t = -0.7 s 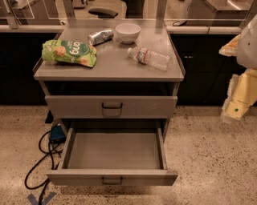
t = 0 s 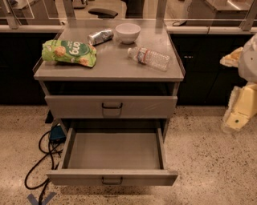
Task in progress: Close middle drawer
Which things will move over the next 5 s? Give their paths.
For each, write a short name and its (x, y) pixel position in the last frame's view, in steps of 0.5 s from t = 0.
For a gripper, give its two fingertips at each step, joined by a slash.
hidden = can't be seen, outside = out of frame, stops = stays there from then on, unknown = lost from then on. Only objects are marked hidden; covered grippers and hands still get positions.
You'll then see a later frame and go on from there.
gray drawer with black handle: (114, 154) (114, 154) (114, 154) (114, 154) (114, 154) (114, 154) (114, 154) (114, 154) (114, 154) (114, 151) (114, 145)
robot gripper: (220, 62)/(226, 131) (212, 103)/(214, 159) (203, 143)/(203, 187) (195, 174)/(194, 203) (192, 179)/(191, 203) (187, 187)/(186, 203) (170, 193)/(168, 203) (155, 193)/(152, 203) (149, 186)/(145, 203) (144, 179)/(139, 203) (141, 172)/(135, 202)

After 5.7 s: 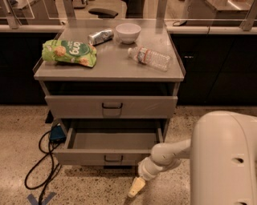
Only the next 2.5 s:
gray drawer with black handle: (115, 137) (115, 133) (115, 131) (115, 128) (116, 122) (116, 119)
robot gripper: (137, 164)/(130, 196) (129, 155)/(122, 189) (128, 151)/(122, 185) (129, 146)/(124, 179) (130, 137)/(127, 166) (131, 132)/(129, 158)

